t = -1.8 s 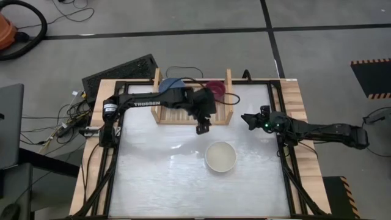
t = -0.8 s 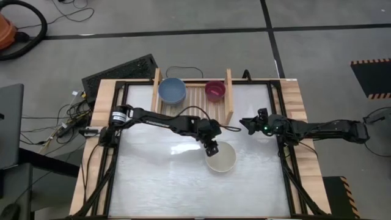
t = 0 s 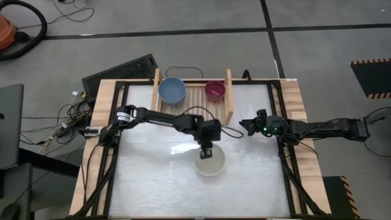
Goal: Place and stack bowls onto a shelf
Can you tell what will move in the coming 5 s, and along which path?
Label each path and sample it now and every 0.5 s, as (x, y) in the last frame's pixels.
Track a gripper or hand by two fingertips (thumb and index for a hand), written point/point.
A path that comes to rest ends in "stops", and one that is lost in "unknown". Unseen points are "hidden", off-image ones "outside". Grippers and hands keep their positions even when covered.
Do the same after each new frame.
white bowl: (210, 160) (193, 111) (180, 91) (172, 87) (171, 89) stops
human hand: outside outside (153, 191)/(147, 186) (154, 192)/(148, 187) (155, 191)/(150, 187) (153, 192)/(148, 189) (150, 197)/(144, 194) (148, 200)/(142, 198) (147, 203)/(142, 201) (146, 207)/(141, 205) outside
robot's left gripper: (212, 145)/(212, 145) (200, 97)/(200, 97) (185, 73)/(185, 73) (179, 78)/(179, 78) (178, 81)/(178, 81) (180, 76)/(179, 80) (176, 68)/(174, 74) (175, 73)/(175, 73) (175, 74)/(175, 74) (182, 53)/(182, 53) (165, 76)/(165, 76)
robot's right gripper: (239, 122)/(242, 121) (239, 122)/(242, 121) (240, 119)/(243, 119) (243, 113)/(246, 113) (243, 112)/(247, 112) (243, 113)/(246, 113) (243, 113)/(246, 113) (243, 113)/(246, 113) (243, 113)/(246, 113) (240, 112)/(243, 111) (247, 101)/(248, 97)

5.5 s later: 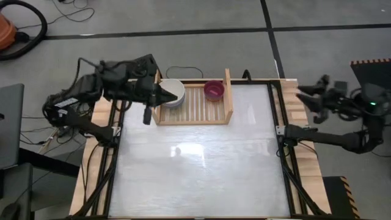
robot's left gripper: (178, 97)/(178, 97) (156, 104)/(156, 104) (142, 115)/(142, 115) (147, 124)/(147, 124) (154, 134)/(154, 134) stops
robot's right gripper: (299, 91)/(300, 84) (298, 104)/(297, 96) (270, 117)/(266, 110) (249, 128)/(247, 122) (245, 136)/(243, 130) (245, 135)/(243, 128) stops

